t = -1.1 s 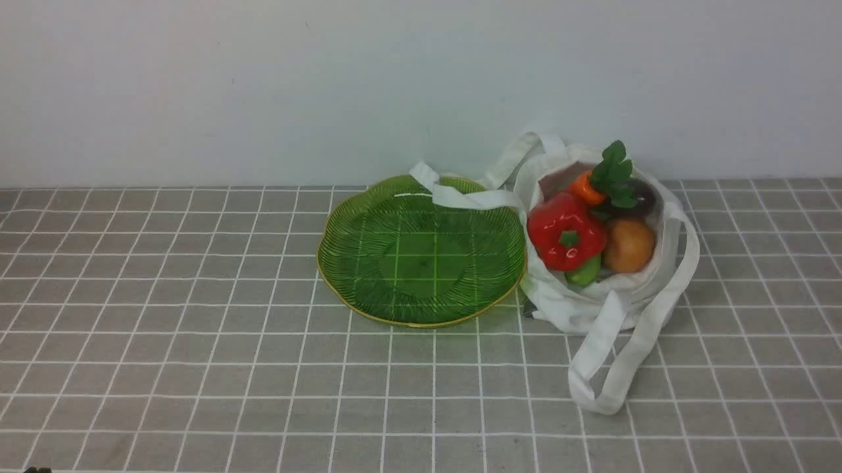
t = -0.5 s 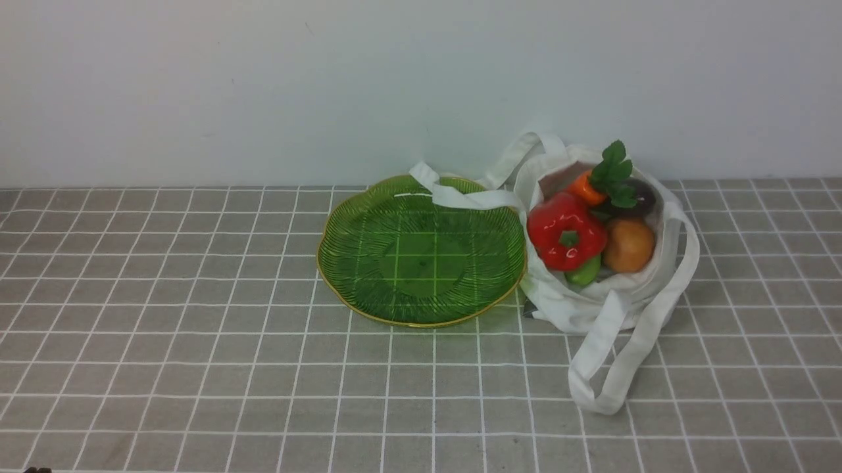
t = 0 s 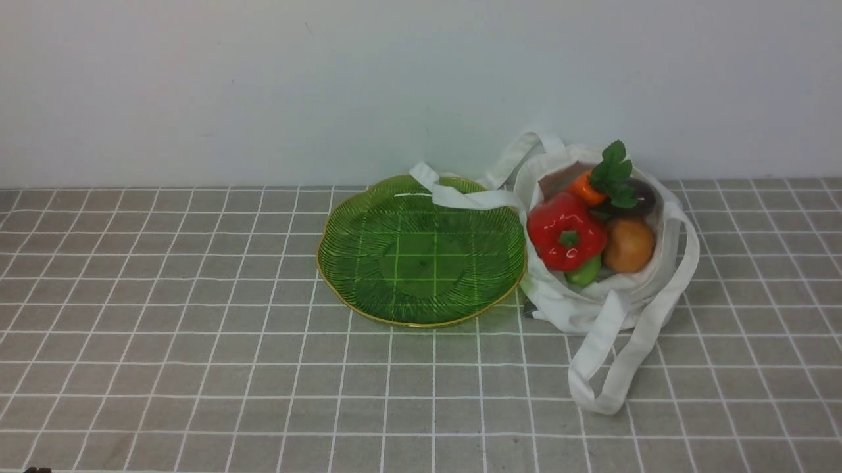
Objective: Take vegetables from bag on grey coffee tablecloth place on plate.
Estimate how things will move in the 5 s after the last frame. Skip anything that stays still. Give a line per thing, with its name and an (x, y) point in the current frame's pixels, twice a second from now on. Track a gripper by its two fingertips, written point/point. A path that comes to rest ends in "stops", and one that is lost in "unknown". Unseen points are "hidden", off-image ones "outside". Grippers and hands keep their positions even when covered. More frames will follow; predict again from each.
red bell pepper: (566, 233) (566, 233) (566, 233) (566, 233) (566, 233) (566, 233) (562, 235) (562, 235) (572, 225) (508, 224) (444, 240)
orange carrot with green leaves: (600, 181) (600, 181) (600, 181) (600, 181) (600, 181) (600, 181) hidden hidden (606, 155) (580, 201) (556, 242)
robot's right gripper: outside outside outside outside (784, 354)/(786, 354) (583, 227)/(632, 229) (539, 214)/(598, 226) (542, 216)/(595, 226) (553, 214)/(602, 220) (522, 173)/(572, 184) (412, 228)/(458, 226)

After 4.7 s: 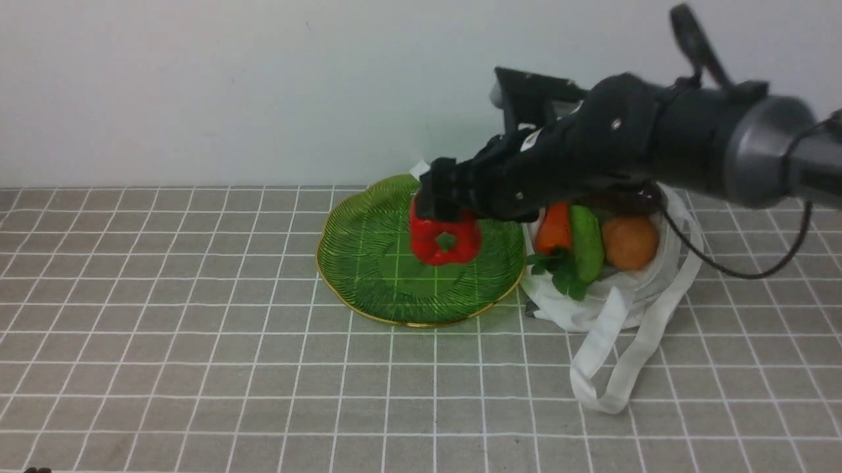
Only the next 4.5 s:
red bell pepper: (445, 230) (444, 250) (449, 253) stops
robot's right gripper: (430, 201)/(478, 202) (410, 226)/(460, 219) (503, 93)/(564, 74) outside outside outside outside outside outside outside

